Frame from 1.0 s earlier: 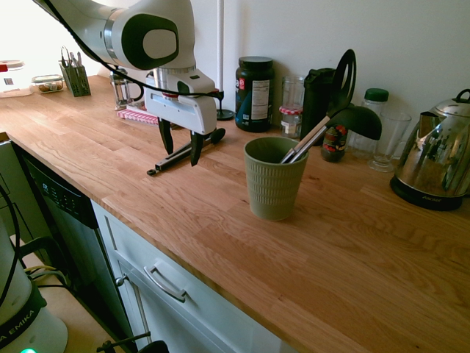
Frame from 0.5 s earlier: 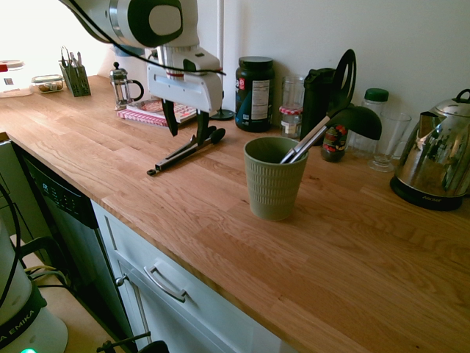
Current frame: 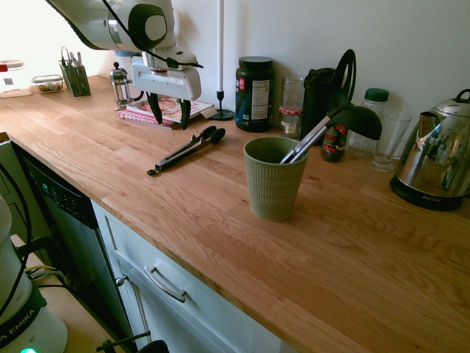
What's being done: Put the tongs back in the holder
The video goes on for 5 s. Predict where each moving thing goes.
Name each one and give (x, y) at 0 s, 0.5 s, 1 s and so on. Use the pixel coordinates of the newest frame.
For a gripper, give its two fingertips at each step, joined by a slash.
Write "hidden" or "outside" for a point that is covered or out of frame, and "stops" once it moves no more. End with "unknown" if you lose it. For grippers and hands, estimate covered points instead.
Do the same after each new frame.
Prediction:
black and steel tongs: (191, 148) (191, 148) (191, 148) (189, 147) (186, 147) (192, 140) (214, 66) (253, 33) (309, 36) (324, 49) (317, 73)
gripper: (185, 128)/(162, 122) (198, 137)/(176, 132) (199, 141)/(178, 135) (195, 142)/(181, 139) (193, 143)/(187, 141) (195, 140)/(195, 140) (215, 66)/(215, 66) (257, 15)/(257, 15) (326, 18)/(326, 18) (326, 39)/(326, 39) (321, 68)/(321, 68)

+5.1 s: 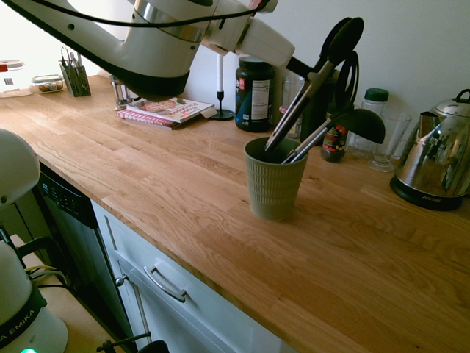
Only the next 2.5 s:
black and steel tongs: (314, 81) (303, 107) (307, 119) stops
gripper: (314, 78)/(314, 78) (301, 102)/(301, 102) (297, 113)/(295, 112) (265, 112)/(260, 108) (201, 123)/(188, 110) (162, 131)/(139, 114)

